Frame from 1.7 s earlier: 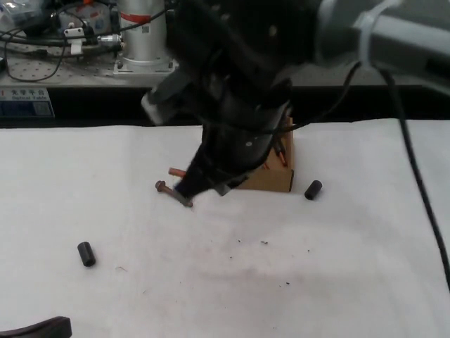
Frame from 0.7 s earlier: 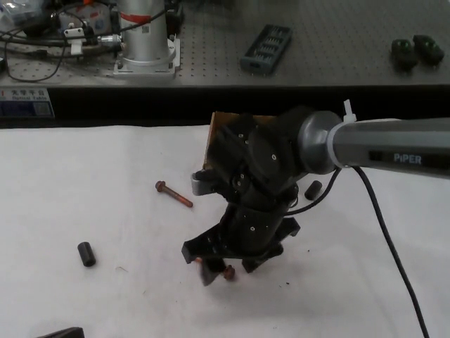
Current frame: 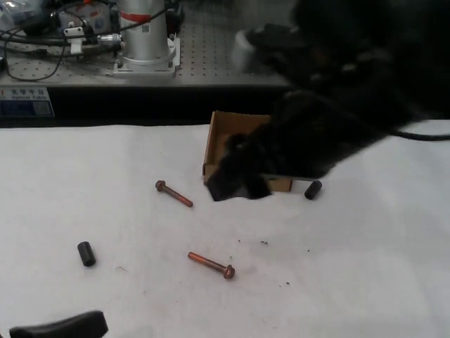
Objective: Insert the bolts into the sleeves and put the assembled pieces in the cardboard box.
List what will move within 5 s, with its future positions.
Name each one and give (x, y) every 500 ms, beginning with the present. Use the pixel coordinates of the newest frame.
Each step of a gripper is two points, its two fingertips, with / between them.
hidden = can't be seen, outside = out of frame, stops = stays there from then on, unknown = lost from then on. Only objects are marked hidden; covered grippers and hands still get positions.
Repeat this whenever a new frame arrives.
copper bolt: (212, 265) (212, 265) (212, 265) (212, 265) (212, 265) (212, 265) (212, 265) (209, 242) (206, 211) hidden hidden
left gripper: (101, 314)/(110, 337) (105, 223)/(136, 244) (130, 213)/(162, 226) (181, 229)/(187, 254) (205, 242)/(202, 270) (213, 251)/(206, 278) (223, 262)/(219, 279) (227, 240)/(226, 251) (226, 204)/(228, 215) outside outside
right gripper: (214, 194)/(236, 149) (293, 285)/(329, 245) (337, 331)/(365, 306) (345, 337)/(359, 327) (345, 337)/(356, 324) (345, 337)/(355, 323) (345, 337)/(356, 322) (345, 337)/(356, 322) (333, 331)/(345, 314) (273, 300)/(290, 277) (213, 268)/(235, 241)

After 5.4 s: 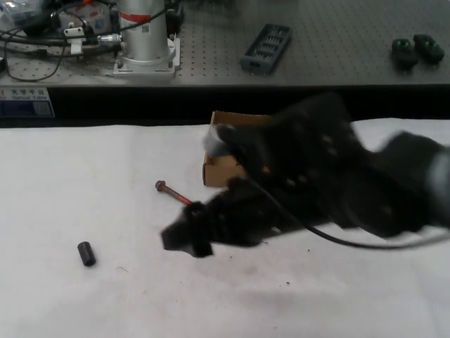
copper bolt: hidden hidden hidden hidden hidden hidden hidden hidden (12, 271) (65, 271) (107, 276)
black sleeve: (86, 254) (86, 254) (86, 254) (92, 252) (105, 247) (139, 246) (163, 205) (212, 200) hidden hidden hidden
left gripper: outside outside outside outside outside outside outside outside outside (49, 245)/(75, 257) (96, 259)/(117, 268)
right gripper: (165, 243)/(191, 212) (99, 237)/(112, 212) (85, 257)/(101, 240) (85, 255)/(101, 245) (94, 256)/(110, 243) (126, 254)/(143, 240) (148, 211)/(164, 197) (214, 214)/(228, 202) (262, 261)/(278, 245) (298, 306)/(312, 291) (302, 289)/(316, 279)

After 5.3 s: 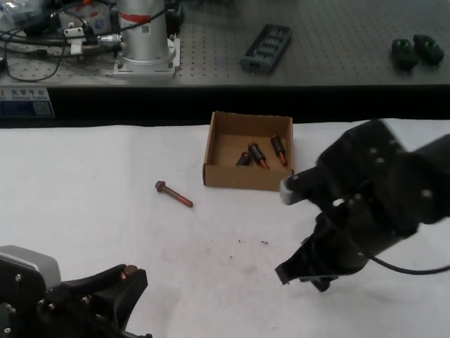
copper bolt: (131, 280) (134, 283) (135, 286) (136, 288) (136, 288) (136, 289) (135, 288) (134, 284) (159, 259) (191, 228) (222, 198)
black sleeve: (318, 282) (316, 289) (319, 297) (321, 303) (319, 303) (318, 304) (316, 304) hidden hidden hidden (266, 252)
left gripper: (124, 267)/(143, 275) (127, 270)/(146, 279) (128, 274)/(147, 283) (129, 276)/(148, 285) (129, 276)/(148, 285) (129, 277)/(148, 286) (128, 276)/(147, 285) (126, 271)/(146, 280) (152, 242)/(171, 255) (185, 208)/(202, 225) (217, 174)/(234, 194)
right gripper: (304, 280)/(319, 271) (302, 288)/(318, 278) (301, 304)/(328, 288) (301, 318)/(337, 297) (304, 315)/(333, 297) (307, 312)/(328, 297) (305, 306)/(320, 294) (288, 289)/(298, 275) (277, 279)/(286, 264) (266, 271)/(277, 254) (256, 263)/(268, 244)

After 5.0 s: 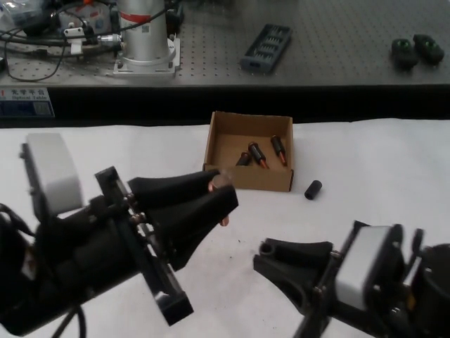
copper bolt: (222, 198) (209, 196) (213, 202) (221, 211) (229, 220) (232, 228) (235, 230) (237, 233) (233, 226) (229, 222) (228, 231)
black sleeve: (266, 252) (241, 251) (235, 252) (234, 253) (233, 254) (233, 255) stops
left gripper: (217, 174)/(234, 194) (203, 172)/(218, 189) (206, 178)/(220, 194) (213, 186)/(227, 202) (221, 194)/(233, 209) (224, 202)/(237, 216) (229, 205)/(241, 219) (230, 209)/(241, 225) (223, 202)/(235, 219) (221, 199)/(232, 218) (221, 209)/(233, 226)
right gripper: (256, 263)/(268, 244) (231, 261)/(241, 242) (226, 262)/(235, 243) (225, 264)/(234, 244) (224, 265)/(233, 245) (224, 266)/(233, 247) stops

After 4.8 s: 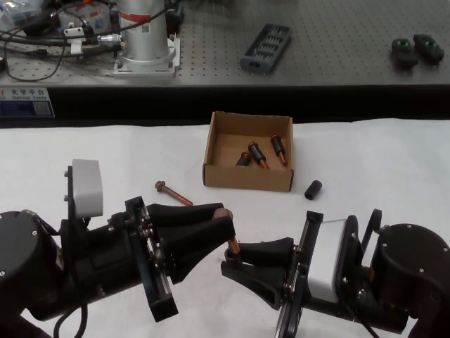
copper bolt: (228, 230) (228, 233) (229, 239) (231, 247) (233, 254) (242, 247) (251, 239) (277, 153) (281, 125) (275, 124) (272, 151)
black sleeve: (233, 257) (233, 260) (234, 261) (234, 262) (235, 263) (243, 250) (251, 237) (277, 150) (281, 121) (274, 118) (270, 144)
left gripper: (221, 208)/(233, 225) (221, 210)/(232, 227) (223, 219)/(235, 236) (227, 229)/(238, 246) (230, 239)/(241, 257) (195, 210)/(205, 224) (160, 182)/(170, 192) (146, 191)/(155, 196) (149, 199)/(157, 204) (156, 204)/(163, 210) (156, 204)/(163, 210)
right gripper: (223, 268)/(232, 249) (224, 271)/(233, 251) (225, 272)/(233, 252) (225, 273)/(234, 253) (226, 274)/(234, 254) (233, 257)/(242, 239) (240, 241)/(250, 225) (267, 156)/(275, 142) (273, 126)/(282, 115) (269, 121)/(279, 114) (265, 144)/(278, 138)

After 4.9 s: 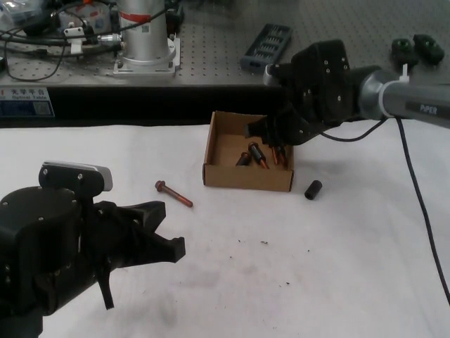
copper bolt: (174, 194) (174, 194) (174, 194) (174, 194) (174, 194) (174, 194) (174, 194) (180, 188) (194, 191) (197, 226) (213, 254)
left gripper: (156, 204)/(163, 210) (156, 204)/(163, 210) (156, 204)/(163, 210) (136, 213)/(144, 219) (92, 250)/(100, 257) (81, 259)/(89, 266) (80, 260)/(88, 266) (80, 260)/(88, 266) (80, 260)/(88, 266) (78, 263)/(87, 268) (78, 263)/(86, 269)
right gripper: (266, 144)/(277, 138) (261, 144)/(283, 138) (269, 111)/(291, 104) (249, 125)/(267, 112) (216, 170)/(231, 159) (178, 196)/(194, 183) (171, 201)/(188, 186) (178, 195)/(189, 183) (190, 196)/(197, 187) (195, 231)/(203, 221) (211, 258)/(219, 248)

